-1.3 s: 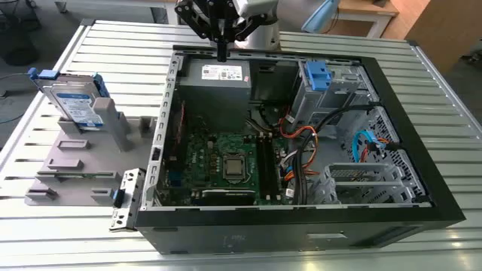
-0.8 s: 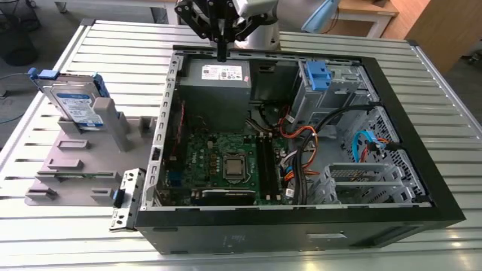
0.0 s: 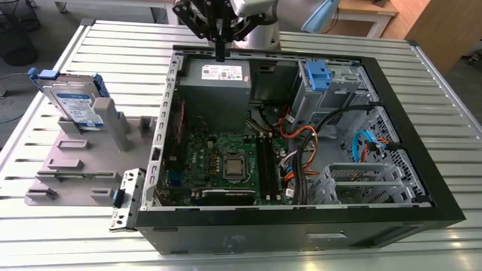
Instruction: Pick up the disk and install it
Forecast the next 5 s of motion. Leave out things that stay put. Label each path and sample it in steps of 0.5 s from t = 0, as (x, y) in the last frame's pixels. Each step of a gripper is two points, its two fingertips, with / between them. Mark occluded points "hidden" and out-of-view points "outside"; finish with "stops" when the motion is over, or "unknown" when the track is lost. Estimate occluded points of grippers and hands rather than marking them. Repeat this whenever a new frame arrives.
gripper: (223, 60)/(223, 60) (223, 60)/(223, 60) (222, 60)/(222, 60) (221, 60)/(221, 60) (221, 60)/(221, 60) (220, 60)/(220, 60) (219, 60)/(218, 60) (218, 60)/(218, 60) (217, 60)/(216, 60) (214, 60)/(214, 60) (211, 60)/(211, 60)

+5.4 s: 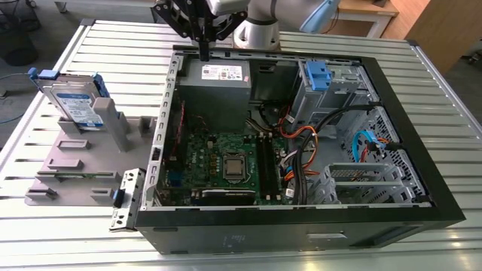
gripper: (209, 60)/(208, 60) (205, 59)/(205, 59) (201, 59)/(200, 59) (196, 59)/(196, 59) (192, 59)/(192, 59) (188, 59)/(187, 59) (183, 59)/(182, 59) (178, 59)/(178, 59) (176, 58)/(176, 58) stops

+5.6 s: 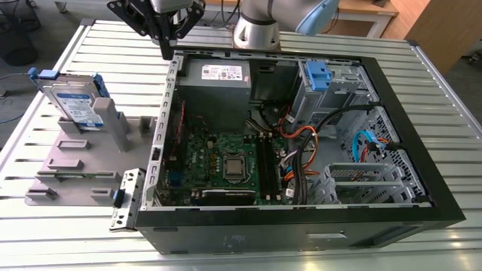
gripper: (173, 58)/(172, 58) (172, 58)/(172, 58) (170, 58)/(169, 58) (166, 58)/(166, 58) (166, 58)/(165, 58) (164, 58)/(164, 58) (162, 58)/(162, 58) (161, 58)/(161, 58) (160, 58)/(160, 58) stops

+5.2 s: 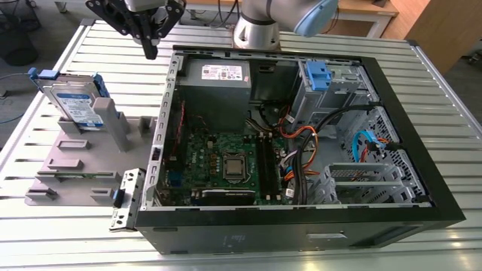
gripper: (156, 58)/(156, 58) (154, 58)/(154, 58) (152, 58)/(152, 58) (151, 58)/(151, 58) (151, 58)/(151, 58) (151, 58)/(151, 58) (150, 58)/(149, 58) (148, 58)/(148, 57) stops

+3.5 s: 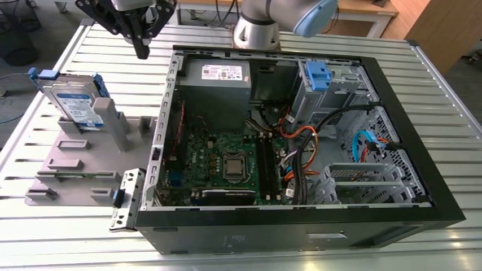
gripper: (148, 58)/(148, 57) (147, 57)/(147, 57) (146, 57)/(146, 57) (146, 57)/(145, 57) (144, 57)/(144, 57) (143, 57)/(143, 57) (141, 57)/(141, 57) (140, 57)/(140, 57) (139, 57)/(138, 57) stops

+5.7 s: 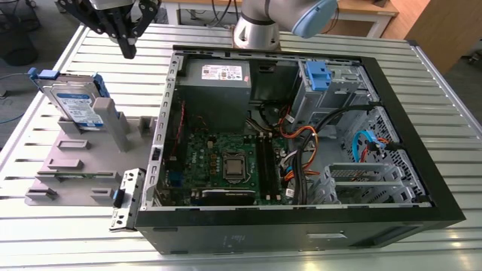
gripper: (135, 57)/(135, 57) (134, 57)/(134, 57) (133, 57)/(132, 57) (132, 57)/(132, 57) (132, 57)/(131, 57) (131, 57)/(131, 57) (128, 57)/(128, 57) (125, 57)/(125, 57) (122, 57)/(122, 57) stops

